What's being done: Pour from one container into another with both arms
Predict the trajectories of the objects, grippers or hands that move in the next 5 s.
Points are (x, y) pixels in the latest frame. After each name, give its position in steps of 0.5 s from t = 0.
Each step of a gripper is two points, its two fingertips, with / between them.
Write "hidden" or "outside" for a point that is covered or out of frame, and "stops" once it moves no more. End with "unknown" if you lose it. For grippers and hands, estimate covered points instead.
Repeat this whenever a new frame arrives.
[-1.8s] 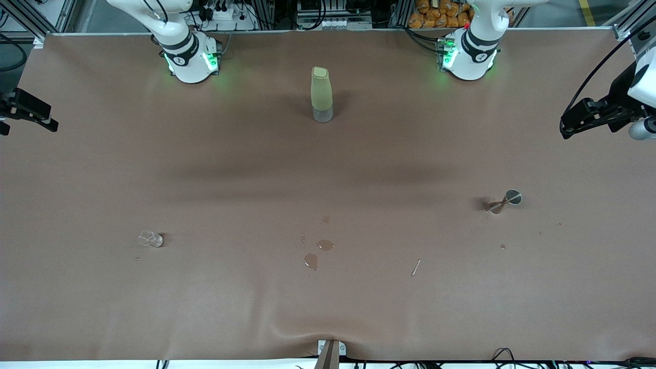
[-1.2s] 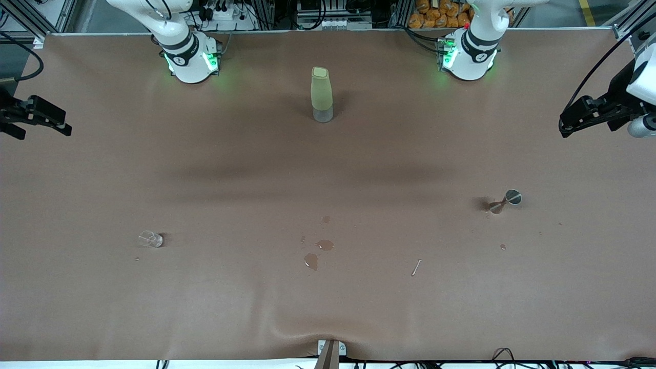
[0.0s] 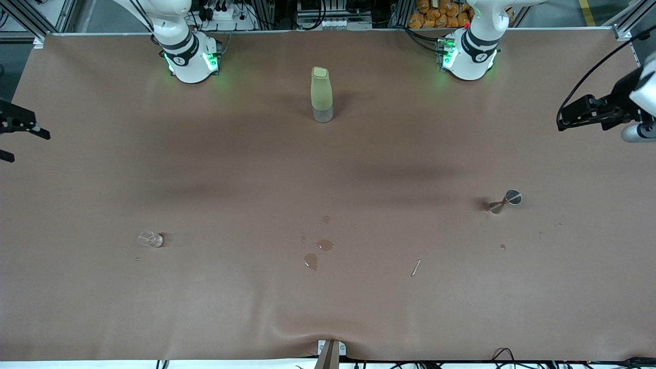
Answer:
robot's left gripper: (560, 128)/(600, 127) (578, 132)/(606, 139) (570, 153)/(584, 169) (561, 167)/(567, 191) (539, 185)/(545, 210) (519, 193)/(526, 216) (510, 197)/(517, 217) (504, 196)/(509, 214) (500, 196)/(505, 213) (497, 196)/(501, 212) (497, 200)/(500, 209)
robot's right gripper: (17, 158)/(50, 137) (29, 185)/(49, 154) (66, 217)/(78, 187) (93, 226)/(104, 199) (124, 233)/(133, 206) (127, 245)/(139, 218) (131, 246)/(144, 220) (138, 251)/(150, 226) (145, 255)/(158, 230) (152, 256)/(165, 230) (159, 252)/(166, 238)

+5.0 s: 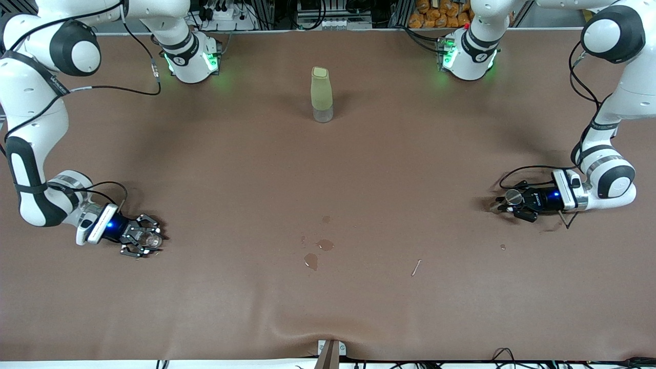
small clear glass: (151, 239) (152, 237) (169, 245) (198, 250) (219, 250) (240, 248) (254, 242) (259, 230) (262, 217) (269, 210) (272, 210)
metal jigger: (505, 202) (504, 200) (483, 211) (414, 240) (349, 250) (310, 247) (295, 243) (288, 240) stops
robot's left gripper: (497, 200)/(499, 209) (497, 201)/(498, 207) (477, 210)/(478, 216) (410, 241)/(412, 248) (343, 259)/(346, 266) (305, 251)/(309, 258) (291, 247)/(294, 254) (281, 240)/(284, 247) stops
robot's right gripper: (160, 251)/(166, 239) (165, 247)/(167, 243) (186, 256)/(187, 253) (218, 260)/(219, 257) (240, 258)/(241, 254) (267, 251)/(267, 247) (283, 242)/(283, 238) (287, 229)/(287, 225) (289, 213)/(289, 209) (295, 203)/(294, 200) (299, 200)/(299, 198)

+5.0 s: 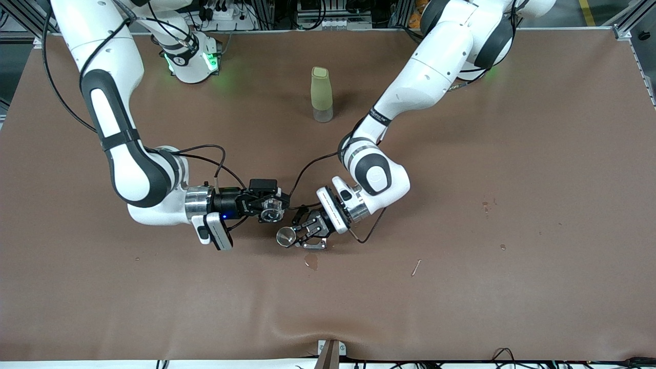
small clear glass: (272, 210) (274, 211) (276, 213) (277, 215) (279, 217) (280, 218) (280, 220) stops
robot's right gripper: (299, 200)/(298, 198) (302, 200)/(301, 197) (302, 202)/(302, 200) (304, 205)/(303, 204) (307, 205)/(307, 204) (307, 207)/(307, 205) (307, 208)/(307, 207) (307, 210)/(306, 209) (307, 210)/(306, 210) (305, 213)/(304, 213) (304, 215)/(303, 215)

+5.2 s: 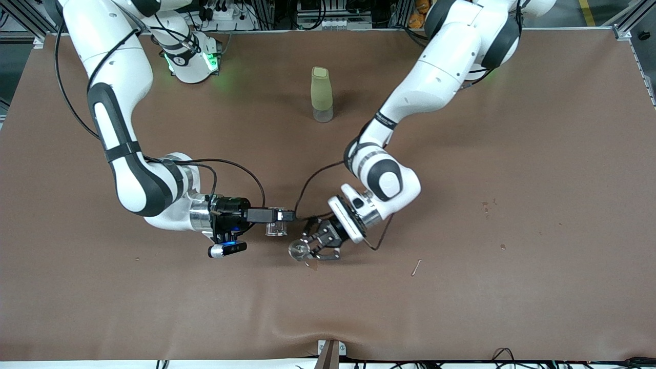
small clear glass: (276, 222) (267, 227) (235, 246) (181, 262) (151, 265) (135, 262) (137, 263) stops
metal jigger: (300, 251) (323, 264) (360, 276) (410, 277) (445, 253) (478, 228) (491, 210) (494, 205) stops
robot's left gripper: (294, 254)/(298, 260) (316, 268)/(320, 275) (352, 280)/(356, 286) (400, 278)/(404, 284) (435, 252)/(438, 259) (470, 227)/(473, 234) (487, 207)/(489, 214) (483, 204)/(485, 211) (485, 202)/(488, 214) (521, 189)/(526, 215) (573, 183)/(580, 208)
robot's right gripper: (304, 215)/(303, 215) (296, 218)/(295, 217) (260, 244)/(259, 242) (210, 264)/(210, 261) (173, 272)/(174, 269) (152, 273)/(154, 270) (150, 273)/(152, 270) (152, 276)/(154, 273) (138, 288)/(154, 269) (131, 288)/(148, 264) (107, 277)/(122, 253)

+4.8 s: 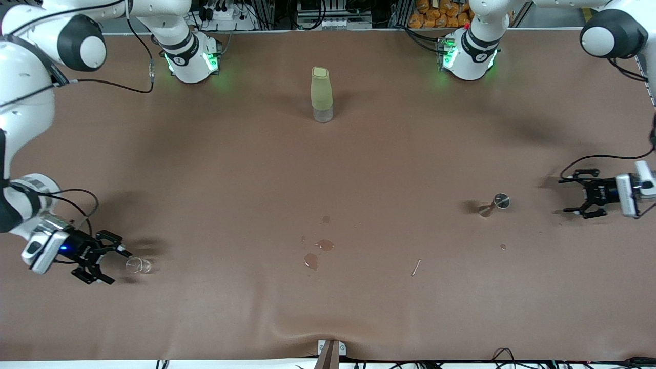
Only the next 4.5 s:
robot's left gripper: (560, 184)/(565, 210) (580, 189)/(590, 213) (565, 191)/(588, 210) (523, 183)/(560, 190) (523, 164)/(565, 166) (532, 145)/(575, 147) (550, 128)/(592, 136) (549, 129)/(593, 129) (557, 123)/(602, 123) unknown
robot's right gripper: (114, 282)/(130, 258) (103, 274)/(117, 250) (107, 263)/(123, 243) (86, 245)/(114, 229) (44, 192)/(82, 182) (33, 143)/(72, 141) (17, 132)/(59, 132) stops

